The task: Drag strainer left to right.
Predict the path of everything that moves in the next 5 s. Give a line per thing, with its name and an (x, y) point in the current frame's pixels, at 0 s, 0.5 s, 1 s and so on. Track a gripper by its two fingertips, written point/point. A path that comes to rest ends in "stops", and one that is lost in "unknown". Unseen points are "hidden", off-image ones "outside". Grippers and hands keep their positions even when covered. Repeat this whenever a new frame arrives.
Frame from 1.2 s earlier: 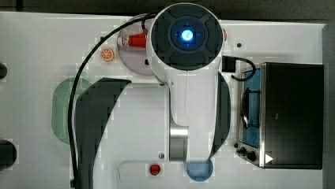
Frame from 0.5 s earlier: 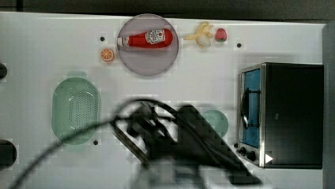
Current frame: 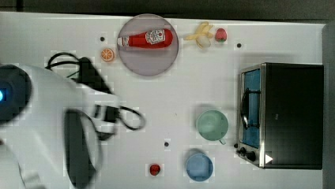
green oval strainer: hidden hidden hidden (79, 112) (91, 111) (103, 110) (115, 110) (138, 111) (159, 112) (173, 111) (179, 113)
gripper: (108, 124)/(89, 96) (66, 144)/(60, 119) (66, 130)/(62, 106) (97, 126)/(97, 105) (101, 125)/(101, 104) (111, 126)/(112, 105) (132, 119)/(134, 98) (155, 123)/(157, 102) (173, 121)/(174, 100) (187, 121)/(188, 100) (189, 124)/(188, 103)

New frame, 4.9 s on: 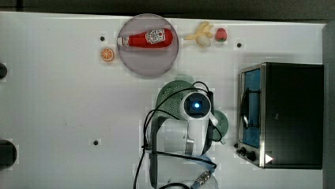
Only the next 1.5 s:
gripper: (190, 124)/(190, 103) (186, 125)/(178, 103) (201, 111)/(181, 83) (207, 128)/(182, 96)

